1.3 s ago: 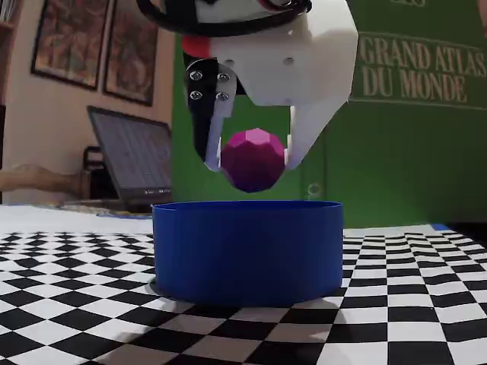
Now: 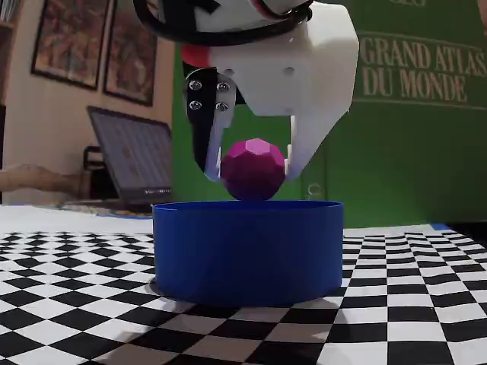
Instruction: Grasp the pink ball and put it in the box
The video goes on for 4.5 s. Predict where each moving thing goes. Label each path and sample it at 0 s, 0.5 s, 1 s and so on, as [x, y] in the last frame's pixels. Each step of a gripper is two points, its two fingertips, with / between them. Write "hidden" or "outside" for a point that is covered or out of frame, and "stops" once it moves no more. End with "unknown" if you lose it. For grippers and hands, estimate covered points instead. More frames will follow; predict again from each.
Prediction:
white robot gripper: [215, 179]/[289, 178] [187, 170]/[288, 171] outside outside outside outside [275, 37]/[275, 33] [277, 105]/[277, 98] [280, 172]/[280, 163] [282, 212]/[282, 202]

